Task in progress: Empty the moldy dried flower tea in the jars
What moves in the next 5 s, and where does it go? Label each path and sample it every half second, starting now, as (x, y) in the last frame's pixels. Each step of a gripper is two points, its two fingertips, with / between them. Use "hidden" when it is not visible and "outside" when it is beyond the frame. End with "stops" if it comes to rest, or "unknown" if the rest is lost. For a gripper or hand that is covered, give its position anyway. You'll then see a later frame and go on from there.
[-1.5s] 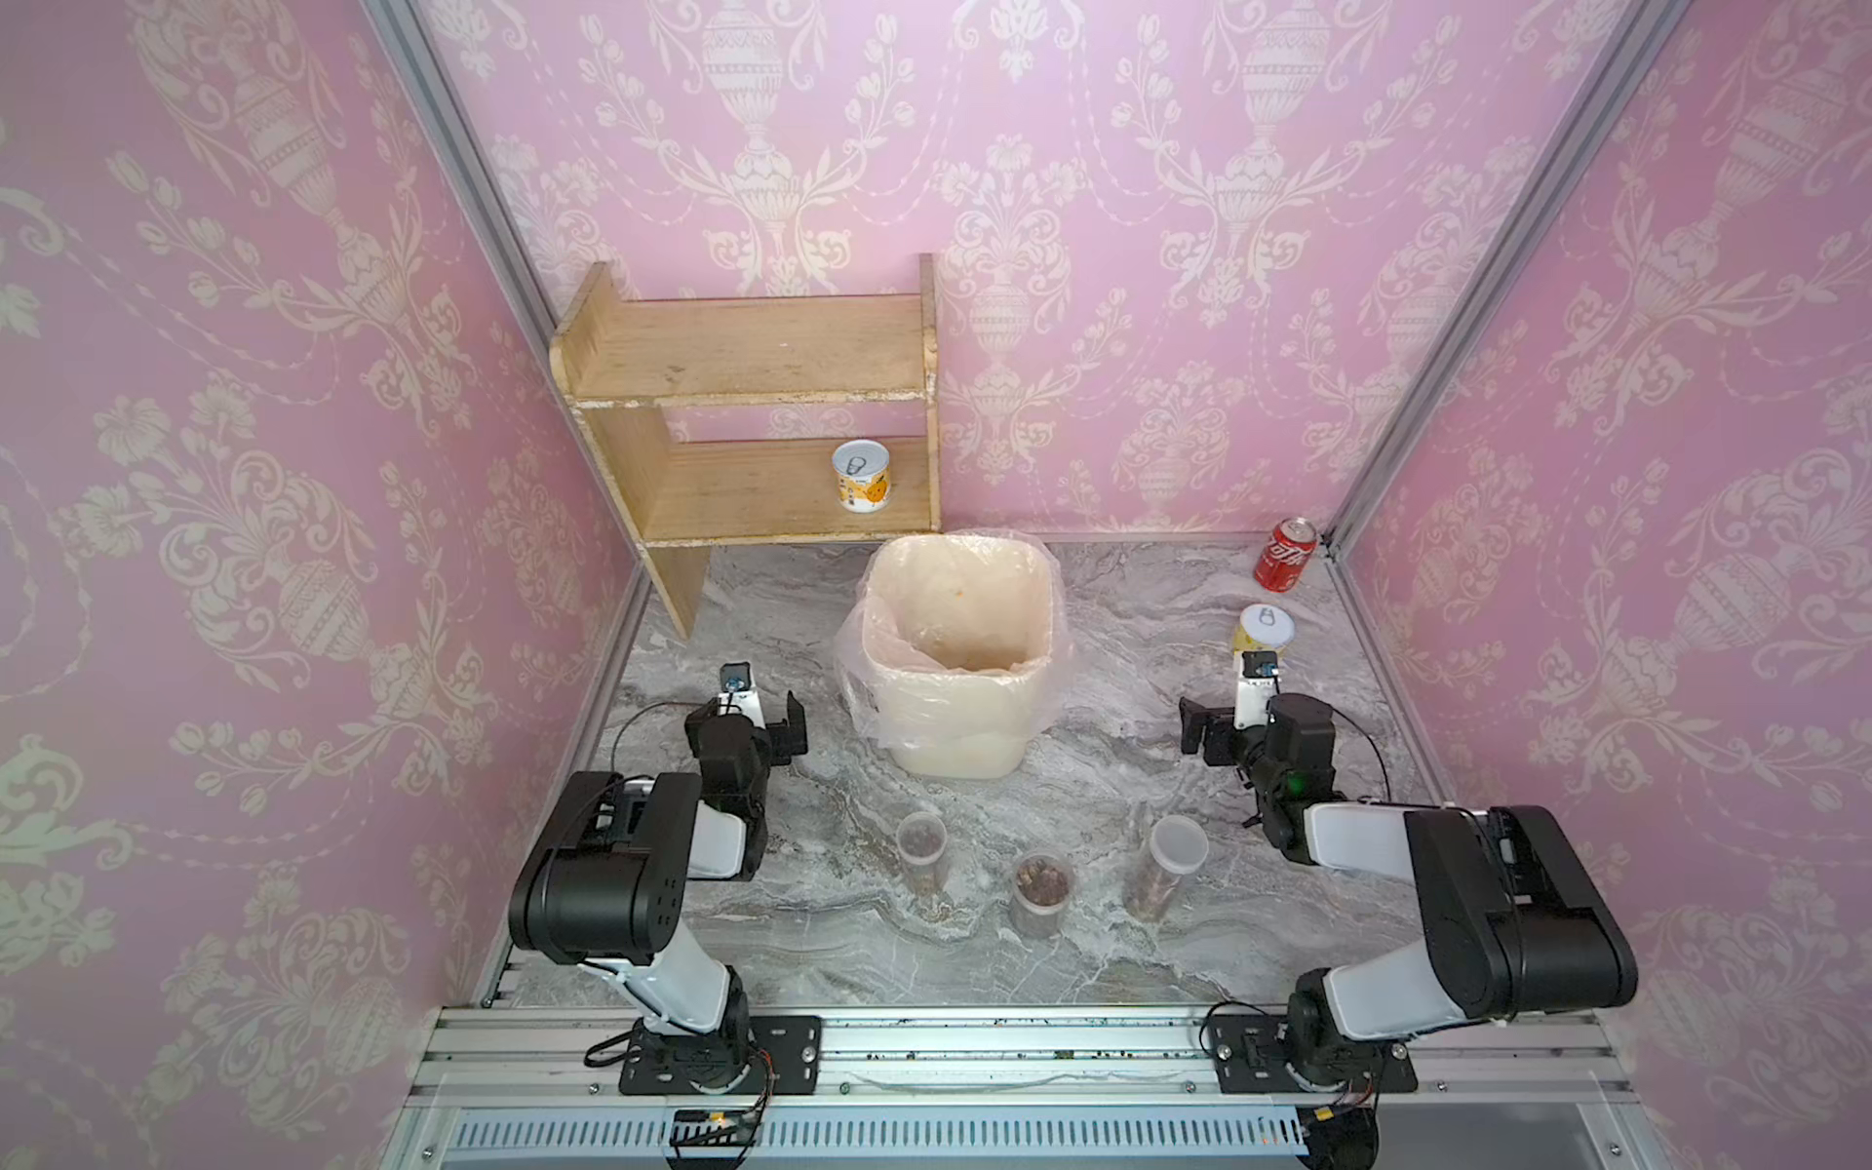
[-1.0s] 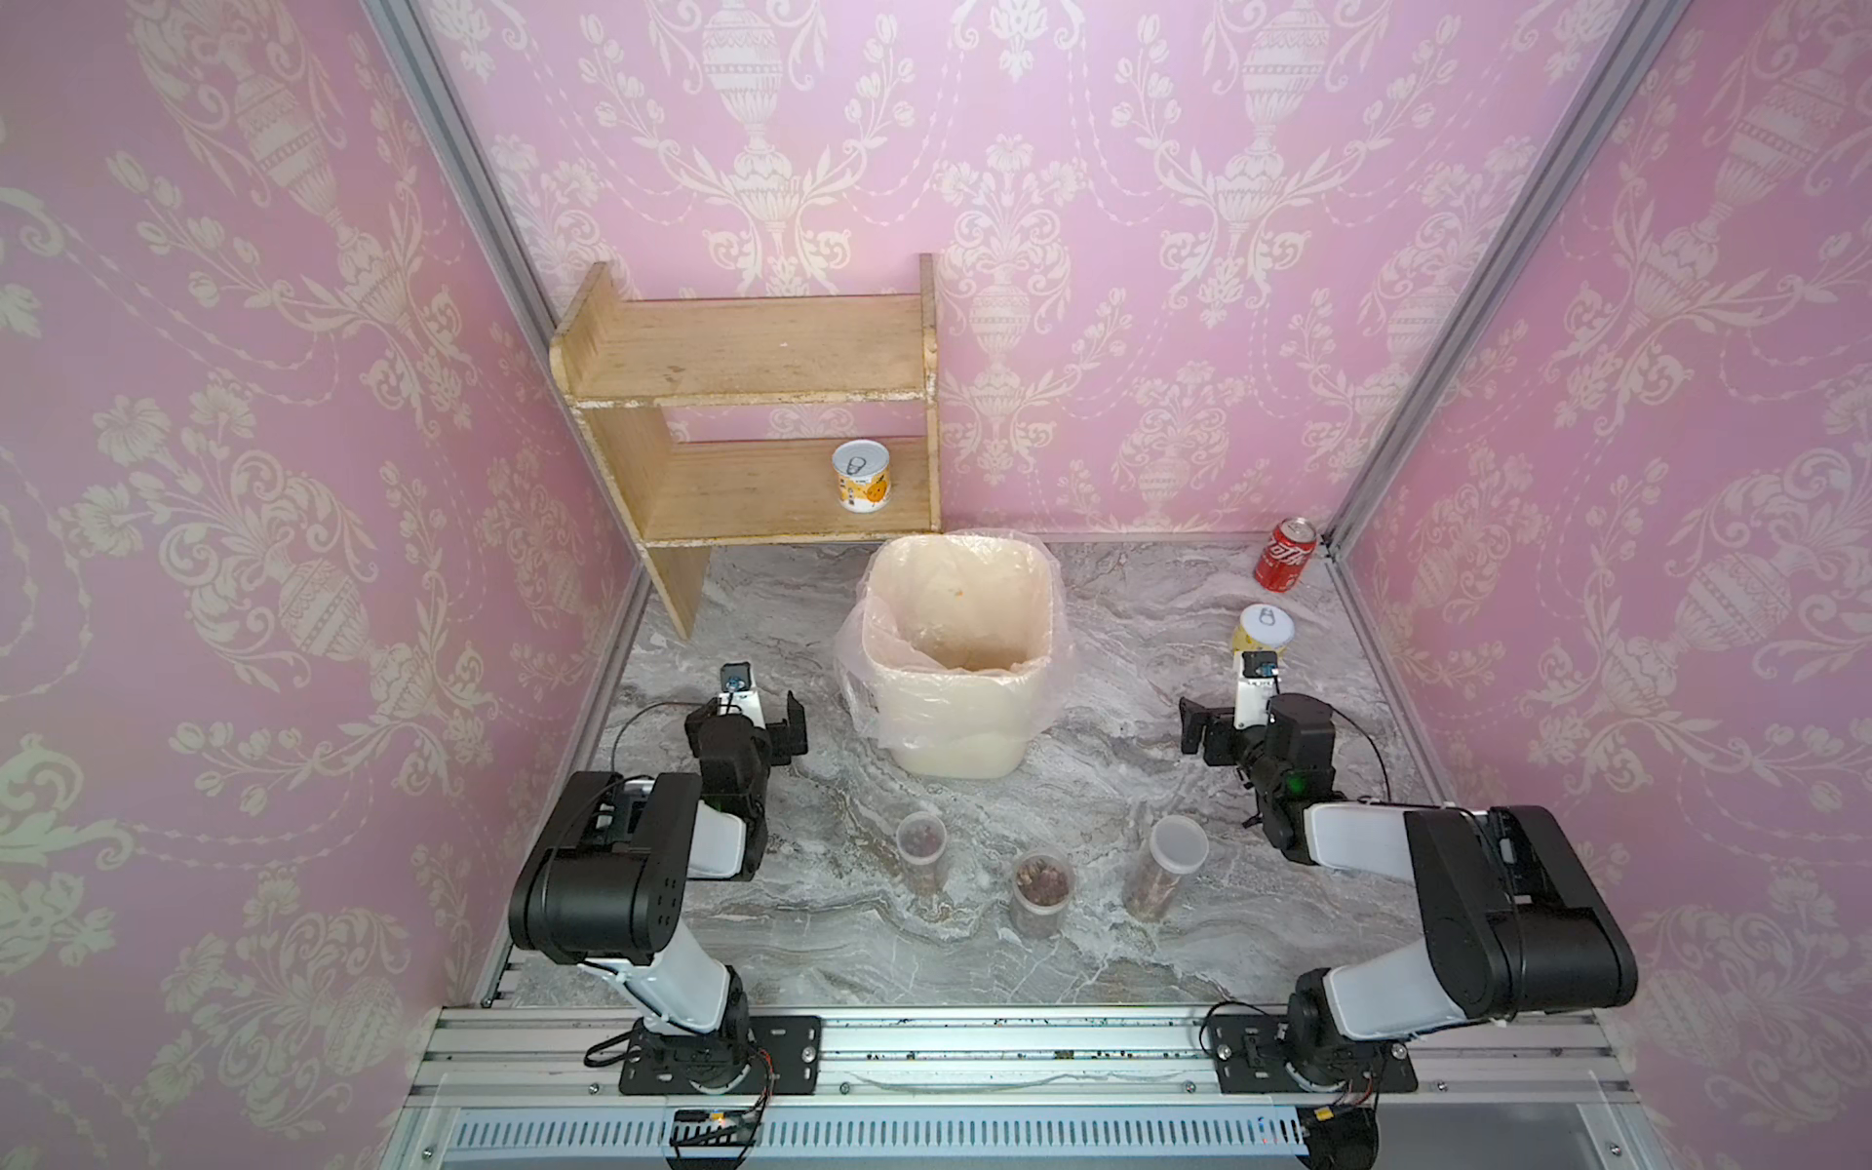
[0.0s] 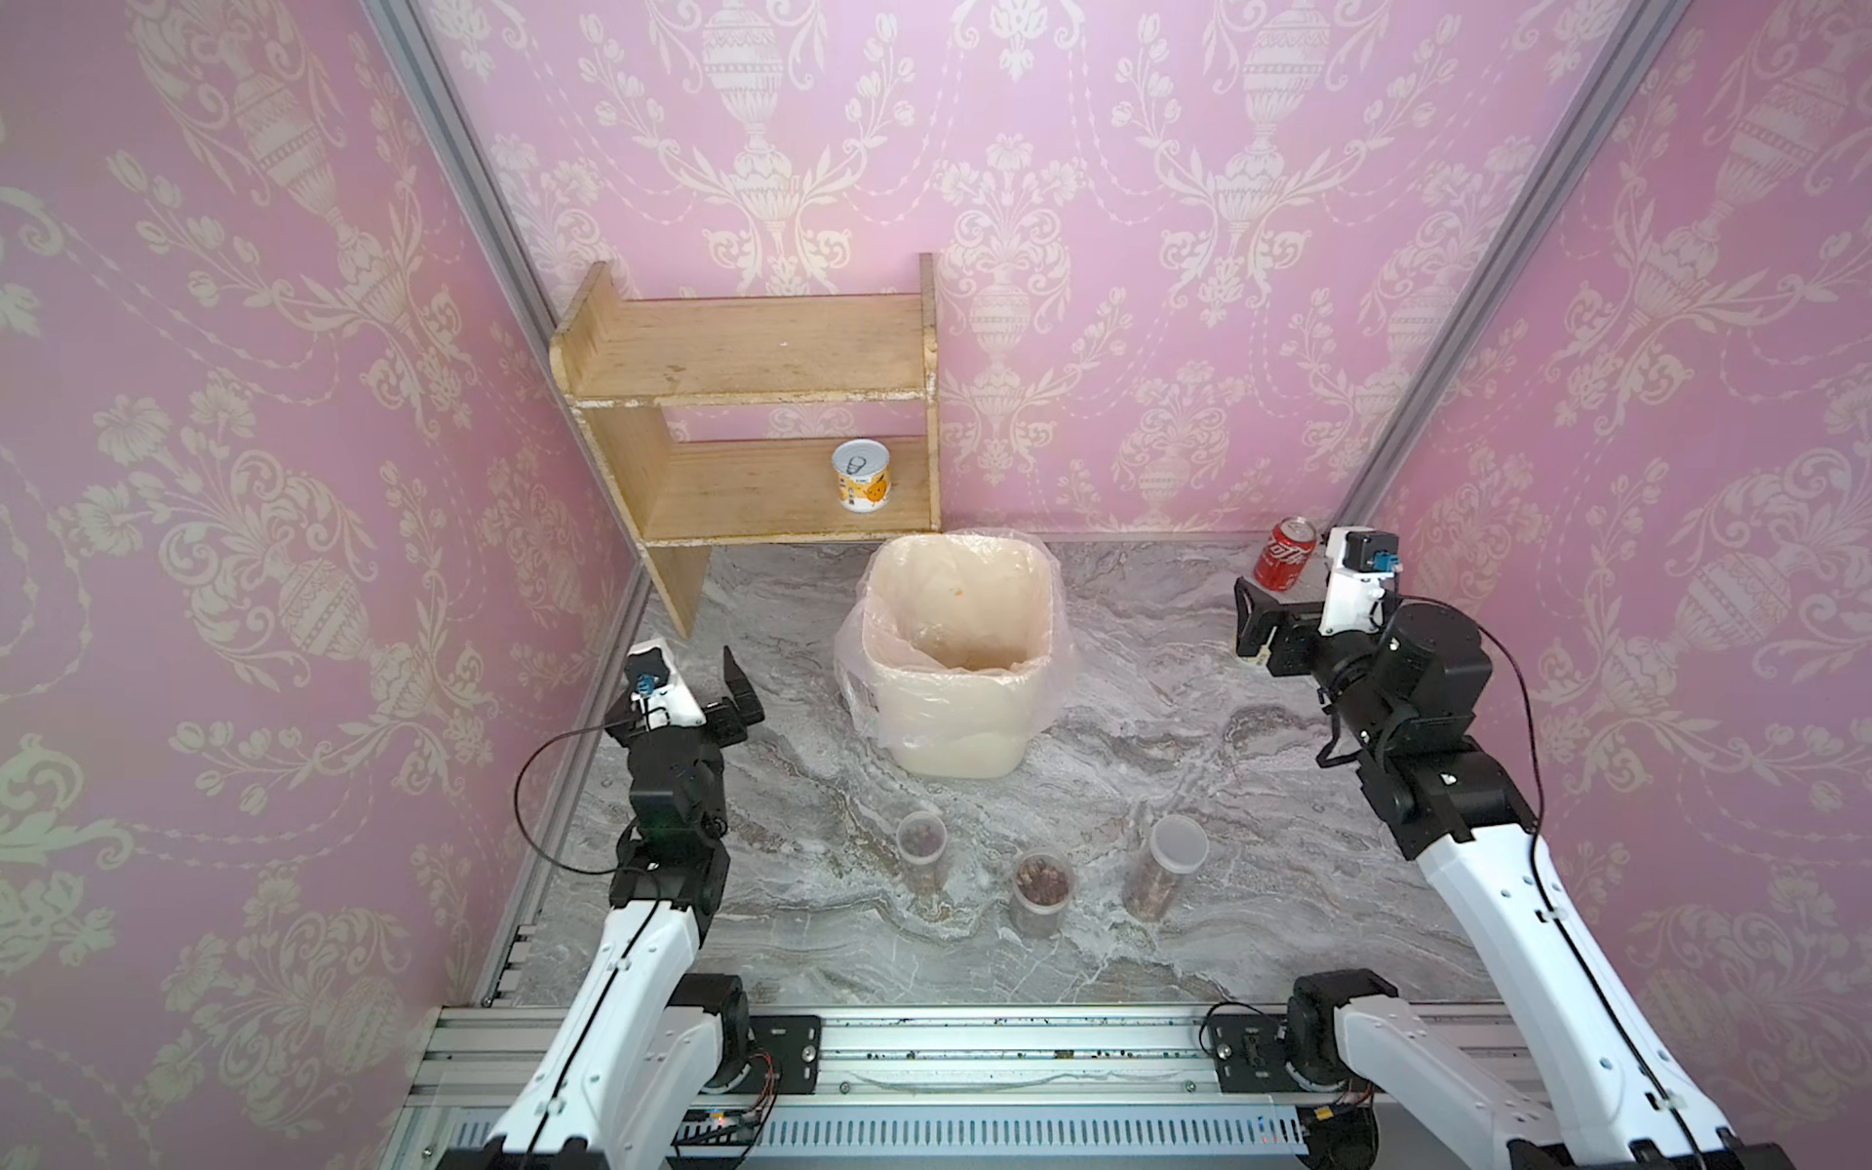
clear jar of dried flower tea: (921, 857) (921, 857) (921, 857) (921, 857) (921, 857) (921, 856) (935, 845) (1000, 797) (1014, 785) (1002, 788) (995, 785)
translucent jar lid: (921, 837) (921, 837) (921, 837) hidden hidden hidden hidden (1053, 760) (1044, 766) (1033, 768) (1024, 767)
robot's left gripper: (643, 678)/(728, 653) (700, 698)/(778, 685) (748, 778)/(813, 756) (761, 774)/(823, 754) (760, 771)/(822, 752) (762, 763)/(826, 745) (779, 736)/(840, 734) (918, 729)/(961, 792) (977, 758)/(1006, 838) (996, 748)/(1020, 829) (1002, 763)/(1020, 825)
robot's right gripper: (1237, 584)/(1323, 579) (1087, 684)/(1153, 639) (928, 826)/(972, 752) (900, 865)/(939, 796) (904, 871)/(936, 811) (908, 857)/(931, 818) (918, 834)/(943, 794) (1014, 774)/(1043, 745) (1031, 772)/(1057, 747) (1009, 776)/(1033, 753) (1004, 778)/(1028, 757)

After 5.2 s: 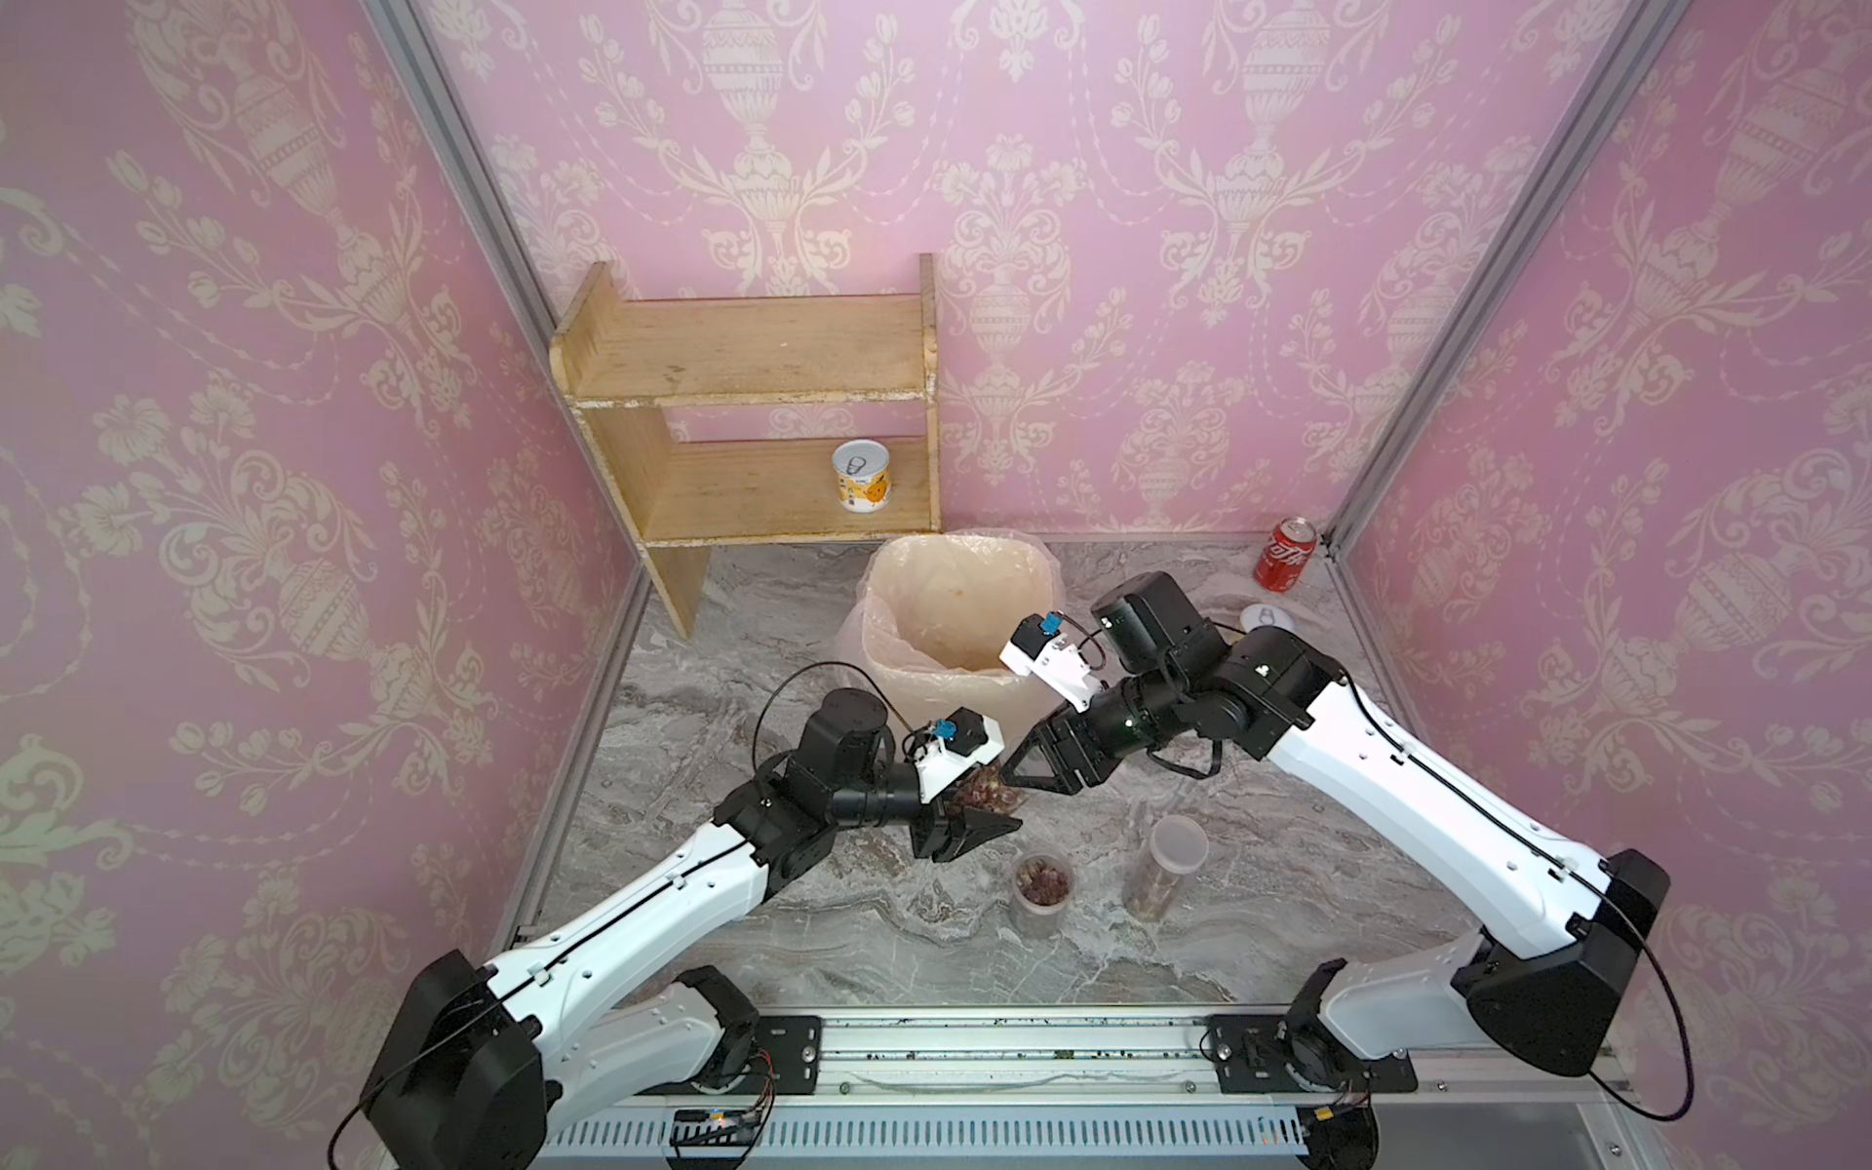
robot's right gripper: (1004, 777)/(1028, 756) (1002, 775)/(1026, 754) (997, 766)/(1037, 734) (994, 770)/(1036, 747) (987, 775)/(1015, 759) (1002, 793)/(1019, 760) (1008, 813)/(1006, 764) (1006, 777)/(1032, 710) (990, 758)/(1044, 738) (975, 765)/(1023, 752) (976, 772)/(1009, 757)

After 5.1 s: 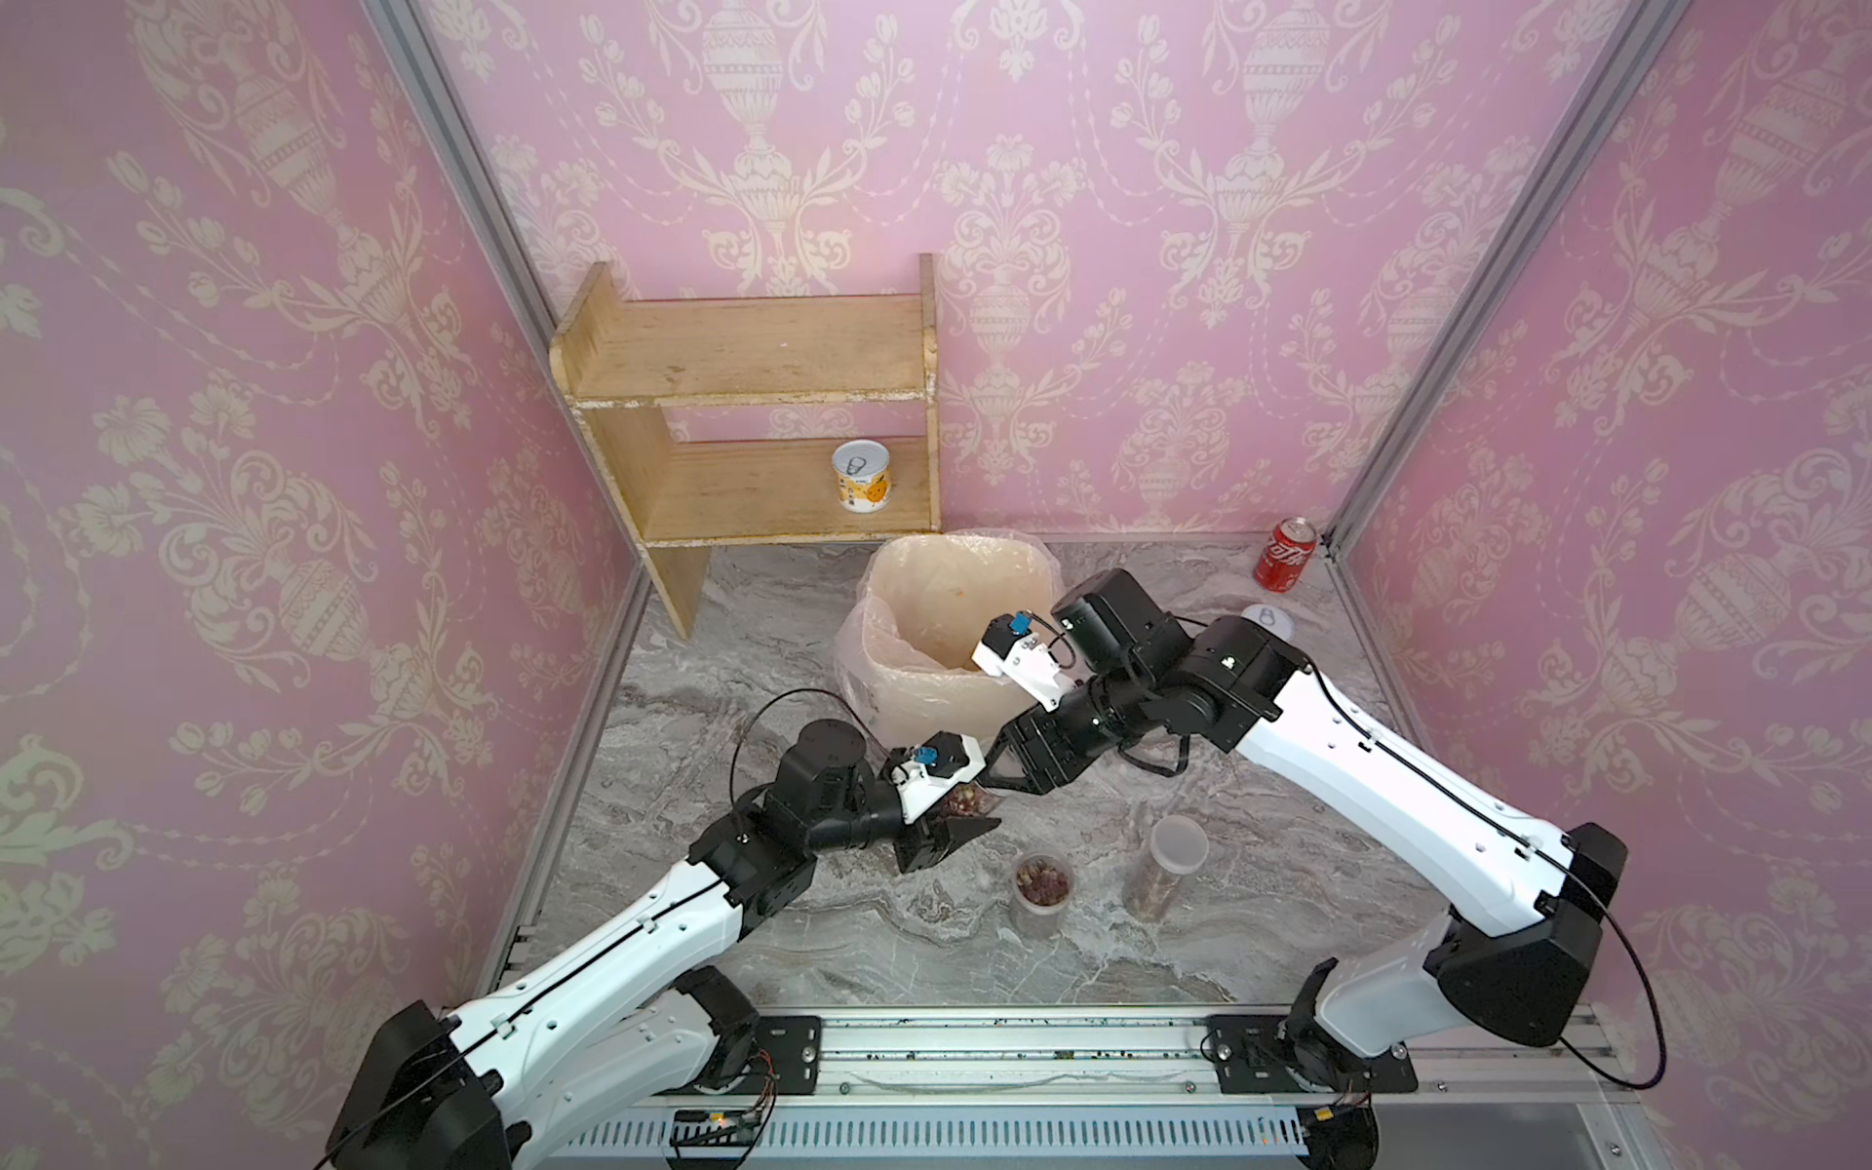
robot's left gripper: (982, 775)/(998, 822) (1003, 798)/(1012, 847) (996, 782)/(1008, 831) (979, 760)/(996, 809) (976, 765)/(994, 813) (975, 768)/(993, 815) (988, 783)/(1002, 832) (1006, 809)/(1012, 859) (997, 788)/(1008, 838) (985, 777)/(1000, 825) (981, 779)/(997, 827)
robot's right gripper: (979, 778)/(1008, 757) (1008, 814)/(999, 763) (994, 813)/(991, 723) (1005, 735)/(1057, 711) (976, 749)/(1029, 738) (969, 768)/(1006, 758) (983, 796)/(1000, 760) (1014, 829)/(996, 777) (999, 838)/(984, 740) (1005, 766)/(1055, 726) (975, 768)/(1030, 747)

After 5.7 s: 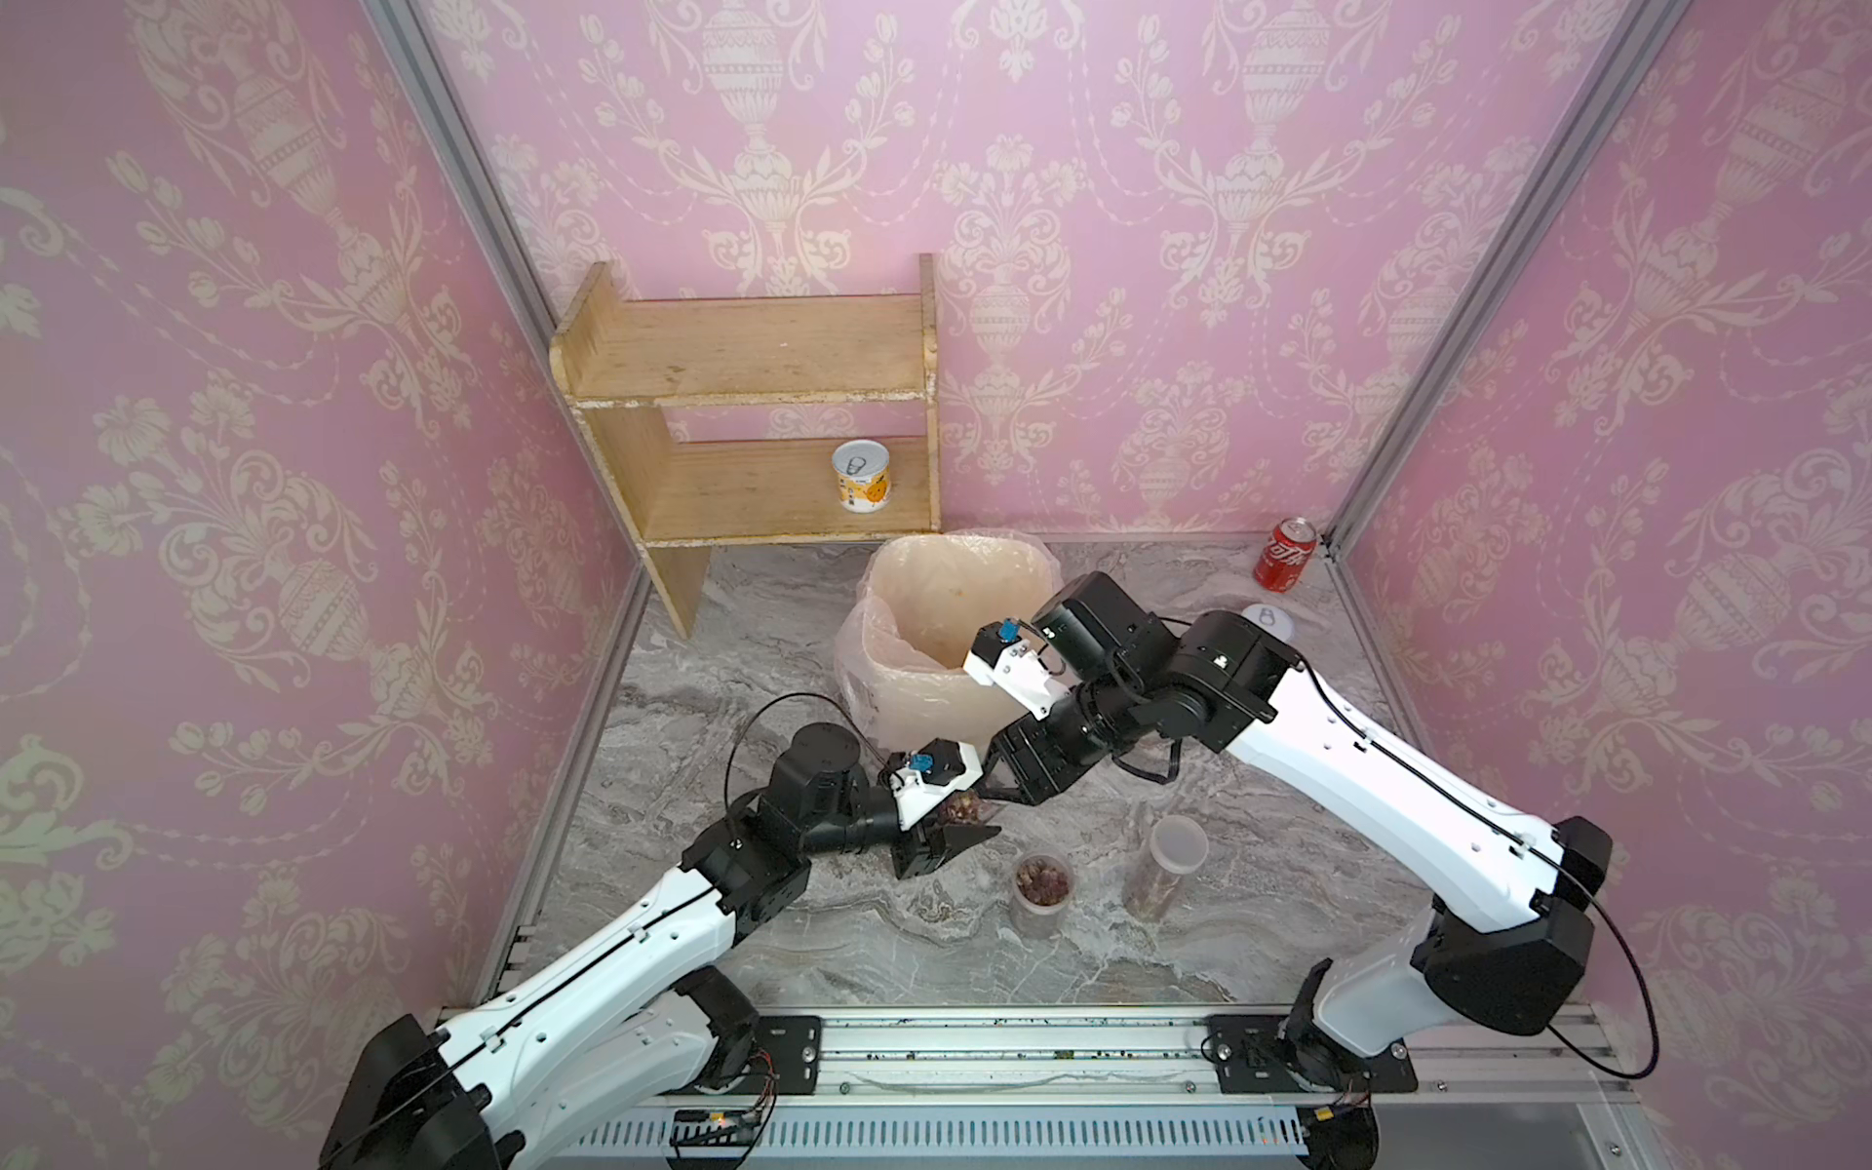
robot's right gripper: (977, 790)/(1008, 767) (1007, 825)/(994, 771) (1009, 825)/(989, 770) (1002, 842)/(979, 741) (1007, 765)/(1053, 710) (979, 759)/(1037, 740) (964, 773)/(1012, 759) (963, 775)/(998, 761) (982, 803)/(993, 760) (1004, 820)/(989, 768) (991, 829)/(973, 734)

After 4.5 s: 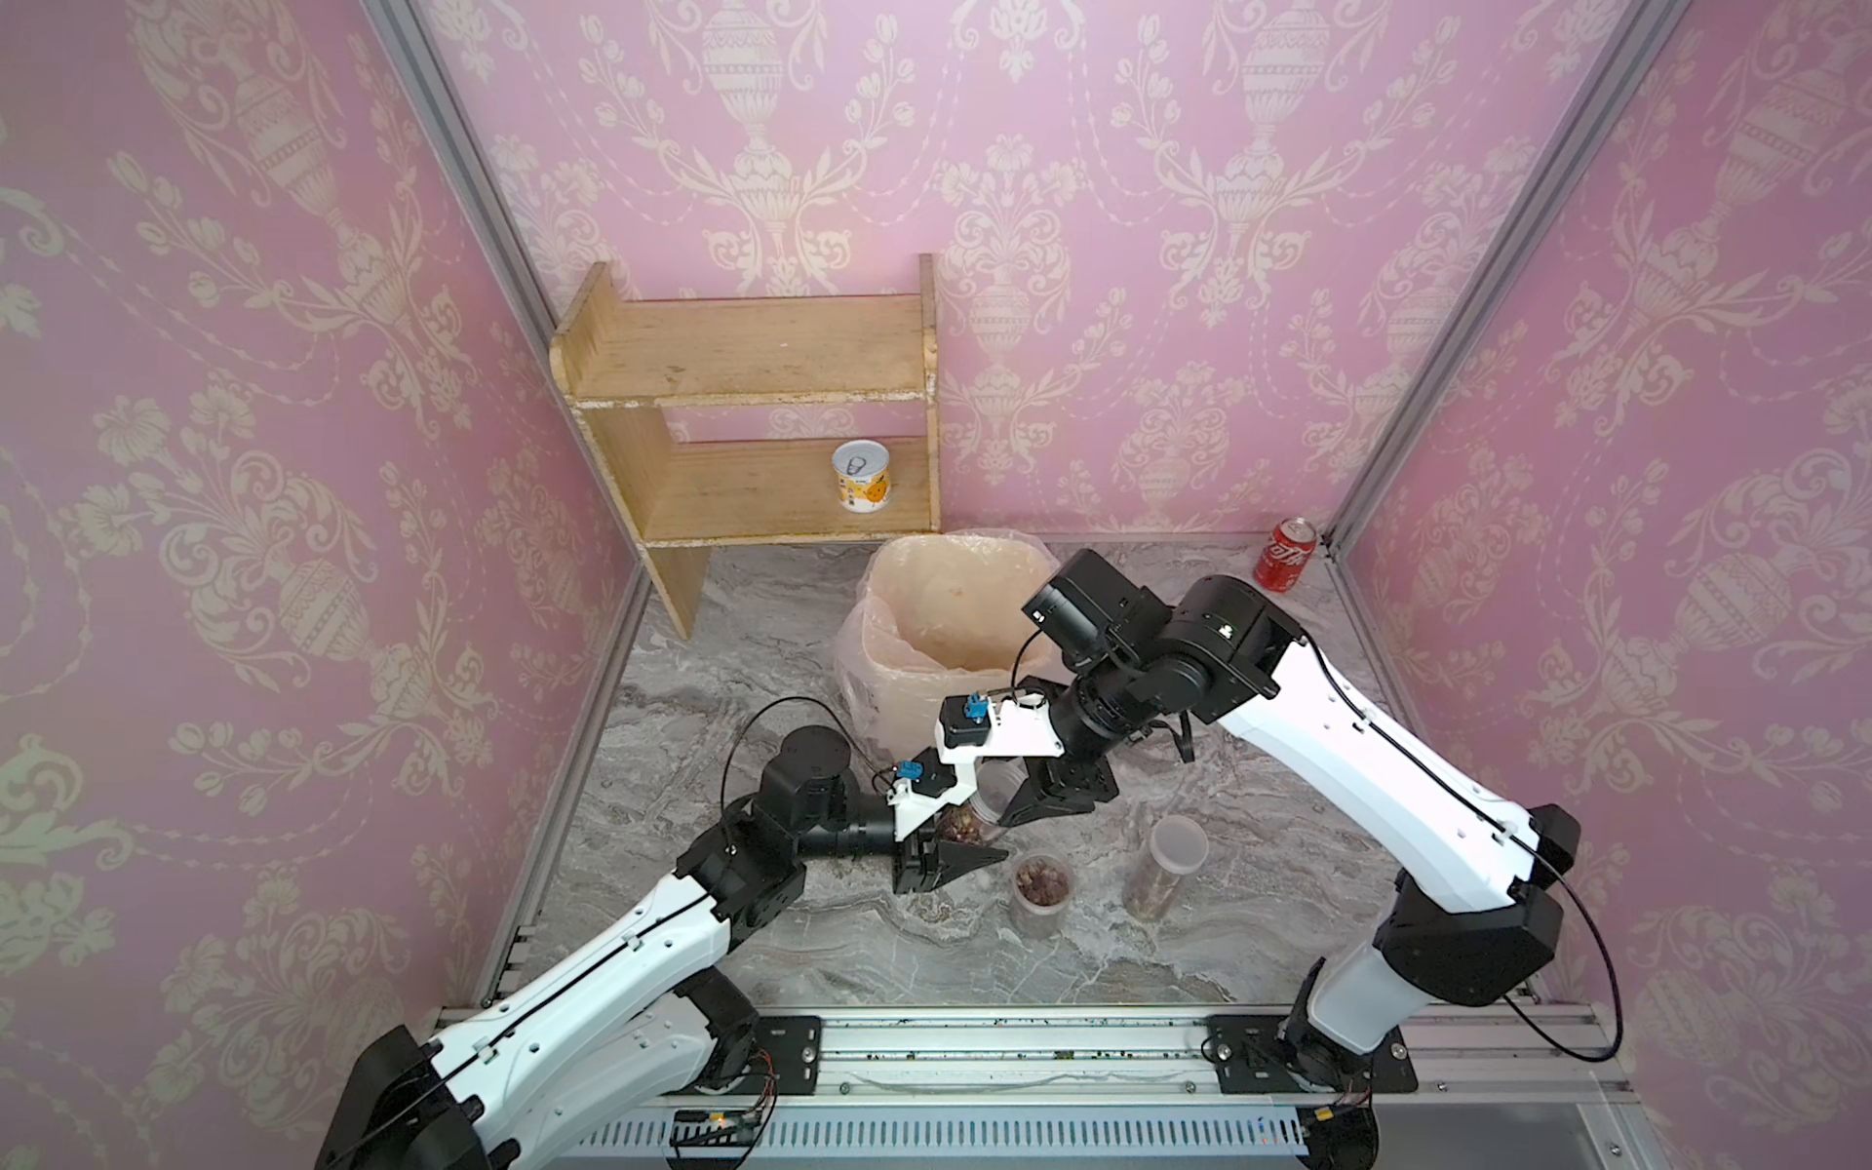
robot's left gripper: (998, 803)/(1006, 854) (994, 795)/(1005, 846) (964, 764)/(984, 812) (957, 765)/(978, 811) (958, 764)/(978, 811) (958, 768)/(979, 814) (987, 796)/(999, 846) (988, 798)/(1001, 848) (984, 792)/(998, 841) (962, 764)/(983, 811) (956, 767)/(977, 813)
robot's right gripper: (1003, 820)/(990, 767) (992, 831)/(973, 737) (1014, 759)/(1060, 702) (969, 750)/(1027, 736) (949, 766)/(997, 756) (953, 775)/(988, 760) (987, 813)/(985, 765) (992, 818)/(978, 766) (979, 828)/(960, 734) (1004, 747)/(1049, 695) (952, 755)/(1007, 741)

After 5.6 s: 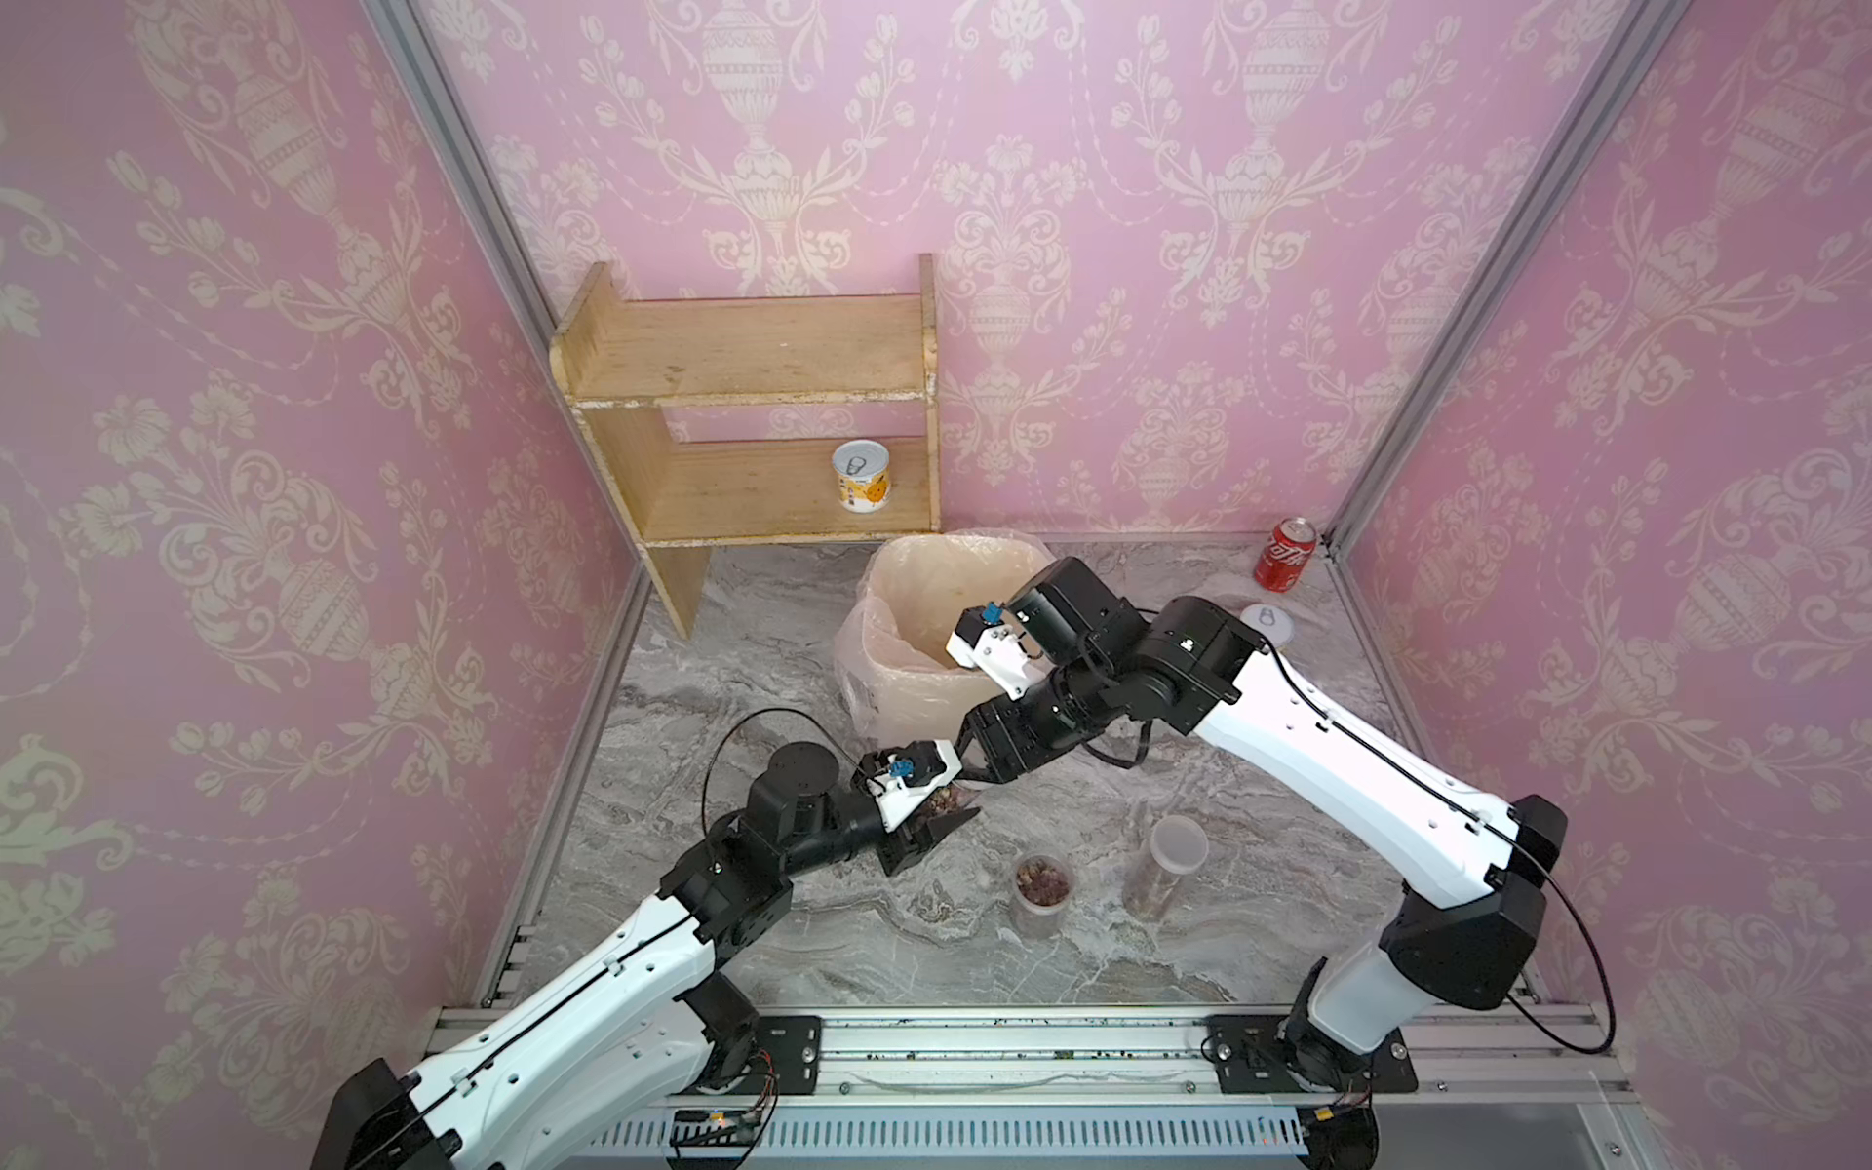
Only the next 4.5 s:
clear jar of dried flower tea: (954, 790) (962, 801) (968, 807) (955, 794) (919, 764) (840, 702) (787, 670) (796, 667) stops
translucent jar lid: (977, 760) (989, 772) (992, 775) (998, 755) (994, 755) (959, 800) (916, 854) (886, 863) stops
robot's left gripper: (955, 765)/(976, 811) (984, 790)/(999, 839) (991, 797)/(1002, 845) (978, 778)/(995, 825) (928, 743)/(958, 782) (814, 683)/(860, 709) (771, 667)/(818, 687) (779, 666)/(826, 688) (782, 666)/(829, 689) (778, 646)/(826, 673)
robot's right gripper: (950, 771)/(985, 754) (987, 807)/(982, 759) (993, 808)/(976, 757) (982, 787)/(970, 736) (982, 770)/(984, 724) (935, 823)/(943, 779) (897, 866)/(906, 827) (868, 868)/(879, 826) (868, 875)/(883, 820) (860, 864)/(876, 798)

